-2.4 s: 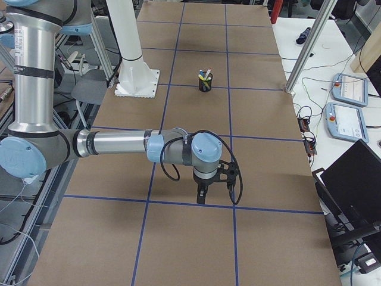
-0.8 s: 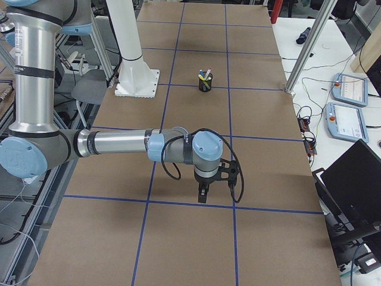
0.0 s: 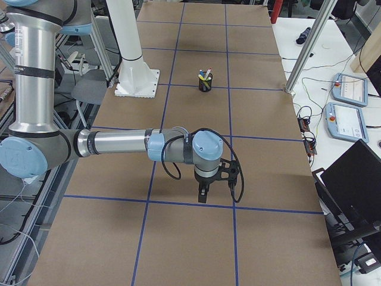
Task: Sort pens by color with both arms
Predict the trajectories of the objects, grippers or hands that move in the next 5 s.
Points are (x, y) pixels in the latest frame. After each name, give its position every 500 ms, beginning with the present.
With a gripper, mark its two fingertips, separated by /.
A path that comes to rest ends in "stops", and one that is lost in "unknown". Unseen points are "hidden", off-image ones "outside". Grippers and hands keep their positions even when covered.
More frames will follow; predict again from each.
robot's right gripper: (206, 176)/(203, 198) (207, 176)/(204, 197) (208, 175)/(205, 197) (212, 172)/(210, 193) (215, 167)/(213, 188) (215, 165)/(213, 185) (216, 159)/(214, 180) (216, 158)/(214, 179) (216, 158)/(214, 179) (216, 159)/(215, 180) (217, 162)/(215, 183)

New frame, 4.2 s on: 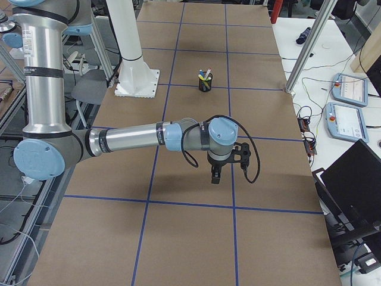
robot's right gripper: (216, 158)/(215, 179) (216, 161)/(215, 182) (217, 162)/(215, 183) (217, 162)/(216, 182) (217, 162)/(215, 182) (217, 162)/(215, 183) (217, 162)/(215, 182) (218, 160)/(217, 180) (230, 132)/(228, 150) (230, 93)/(226, 108) (215, 72)/(209, 84)

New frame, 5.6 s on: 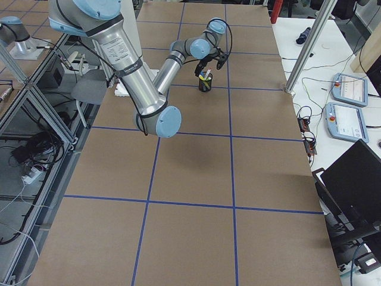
blue marker pen: (204, 80) (204, 80) (204, 80) (204, 80) (204, 80) (204, 80) (204, 80) (204, 80) (204, 80) (204, 80) (207, 71)
robot's right gripper: (202, 64)/(195, 73) (202, 59)/(195, 66) (205, 62)/(198, 68) (206, 64)/(199, 69) (205, 67)/(199, 71) (205, 69)/(199, 73) (204, 70)/(199, 73) (203, 69)/(198, 72) (203, 70)/(198, 73) (202, 71)/(199, 73) (204, 65)/(202, 66)

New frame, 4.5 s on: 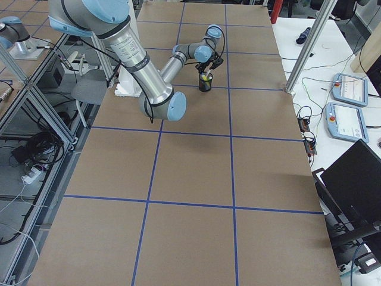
blue marker pen: (204, 80) (207, 72) (210, 63) (212, 55) (230, 65) (249, 78) (266, 89) (263, 93) (259, 98) stops
robot's left gripper: outside outside outside outside outside outside outside outside outside outside outside/(238, 0)
robot's right gripper: (202, 71)/(199, 73) (204, 65)/(202, 66) (200, 52)/(198, 53) (207, 45)/(205, 47) (227, 55)/(227, 58) (252, 74)/(252, 76) (257, 88)/(257, 90) (252, 93)/(253, 94) (251, 95)/(252, 96) (249, 92)/(251, 99) (254, 84)/(258, 94)

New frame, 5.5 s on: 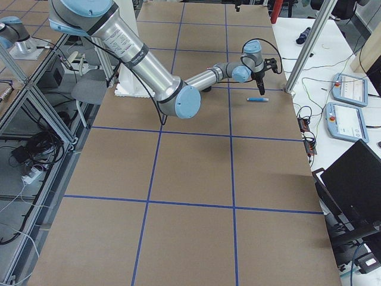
robot's left gripper: (234, 13)/(236, 16) (223, 30)/(225, 33) (211, 47)/(211, 49) (206, 56)/(203, 58) (208, 61)/(206, 63) (210, 64)/(207, 67) (207, 67)/(205, 69) stops
robot's right gripper: (258, 83)/(261, 94) (253, 88)/(256, 99) (247, 94)/(249, 105) (244, 95)/(245, 107) (244, 96)/(245, 108) stops

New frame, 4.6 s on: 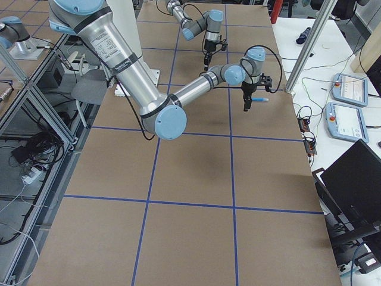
robot's left gripper: (206, 69)/(206, 70) (206, 69)/(206, 69) (209, 68)/(207, 70) (215, 69)/(214, 73) (215, 65)/(215, 70) (216, 67)/(216, 72) (215, 68)/(215, 72) (214, 69)/(214, 73) (212, 71)/(212, 74) stops

